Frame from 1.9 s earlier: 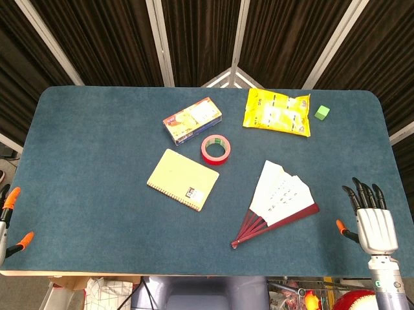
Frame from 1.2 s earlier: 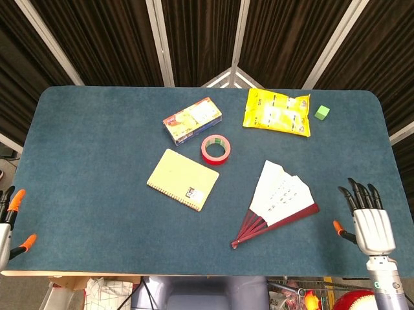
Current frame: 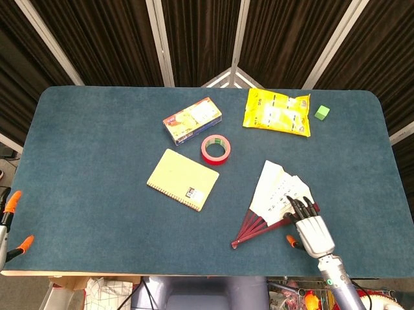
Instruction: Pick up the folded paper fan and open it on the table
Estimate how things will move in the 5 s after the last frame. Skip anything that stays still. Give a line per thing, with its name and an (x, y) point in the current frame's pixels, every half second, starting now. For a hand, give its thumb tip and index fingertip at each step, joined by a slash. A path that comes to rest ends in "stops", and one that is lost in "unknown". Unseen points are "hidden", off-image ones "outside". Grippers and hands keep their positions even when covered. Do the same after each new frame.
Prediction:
white paper folding fan with red ribs: (277, 201) (277, 201) (277, 201) (277, 198) (278, 196) (280, 194) (287, 193) (282, 191) (259, 176) (224, 175) (196, 184)
left robot hand: (33, 236)/(20, 192) (33, 236)/(20, 191) (34, 236)/(22, 191) (35, 236)/(24, 192) (36, 236)/(25, 193) (37, 237)/(26, 193) (37, 237)/(28, 193) (40, 237)/(31, 192) (58, 228)/(54, 184) (85, 219)/(84, 175) (113, 215)/(112, 171)
right robot hand: (288, 236)/(284, 216) (279, 234)/(276, 216) (276, 229)/(274, 213) (279, 224)/(276, 207) (282, 221)/(280, 207) (284, 219)/(283, 207) (285, 213)/(286, 205) (278, 204)/(280, 197) (255, 188)/(257, 181) (217, 188)/(217, 180) (188, 197)/(188, 189)

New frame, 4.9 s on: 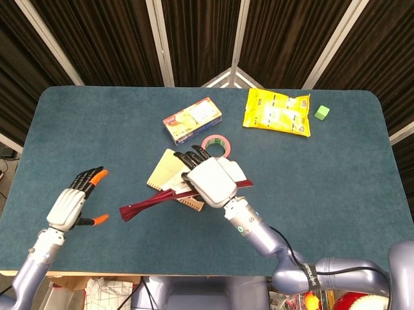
white paper folding fan with red ribs: (197, 183) (192, 190) (191, 194) (195, 194) (197, 194) (186, 200) (179, 203) (186, 196) (192, 191) stops
left robot hand: (107, 216)/(107, 171) (135, 211)/(134, 171) (153, 207)/(157, 170) (162, 205)/(171, 174) (167, 191)/(168, 178) (166, 185)/(160, 177) (161, 199)/(162, 168) (154, 197)/(152, 153) (149, 193)/(146, 150) (144, 201)/(149, 159) (148, 207)/(158, 166)
right robot hand: (190, 196)/(190, 187) (184, 202)/(184, 194) (183, 206)/(183, 198) (187, 207)/(187, 198) (189, 208)/(189, 199) (179, 214)/(178, 206) (177, 213)/(177, 204) (185, 210)/(184, 199) (190, 208)/(188, 197) stops

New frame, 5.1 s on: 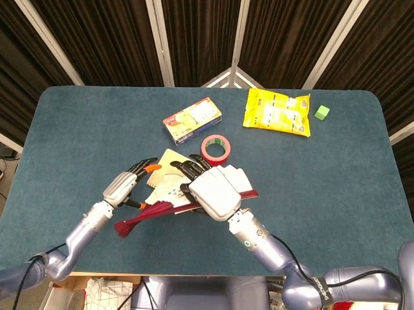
white paper folding fan with red ribs: (193, 192) (191, 196) (194, 189) (193, 170) (197, 160) (200, 162) (206, 163) (212, 157) (238, 155) (249, 149) (246, 158)
left robot hand: (150, 208)/(160, 167) (155, 204)/(164, 190) (146, 195)/(145, 187) (125, 183)/(122, 175) (118, 179)/(112, 173) (119, 180)/(115, 174) (120, 179)/(118, 174) (119, 178)/(131, 149) (111, 175)/(121, 141) (107, 180)/(117, 146) (107, 209)/(115, 173)
right robot hand: (191, 209)/(190, 198) (188, 214)/(186, 203) (201, 206)/(200, 194) (230, 189)/(228, 178) (249, 179)/(248, 170) (257, 181)/(254, 170) (270, 180)/(256, 142) (295, 170)/(283, 129) (312, 163)/(303, 125) (322, 150)/(315, 108) (310, 131)/(311, 88)

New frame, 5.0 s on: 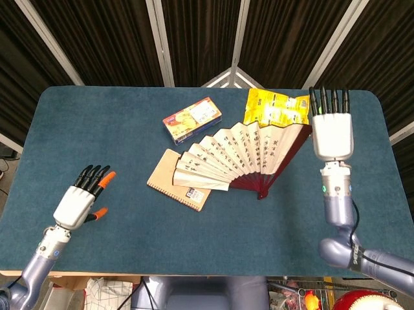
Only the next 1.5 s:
white paper folding fan with red ribs: (246, 158) (232, 152) stops
left robot hand: (107, 209)/(115, 173) (103, 213)/(110, 177) (71, 222)/(69, 180) (35, 233)/(24, 188)
right robot hand: (310, 131)/(311, 88) (309, 113)/(320, 69) (309, 189)/(319, 151) (350, 211)/(361, 173)

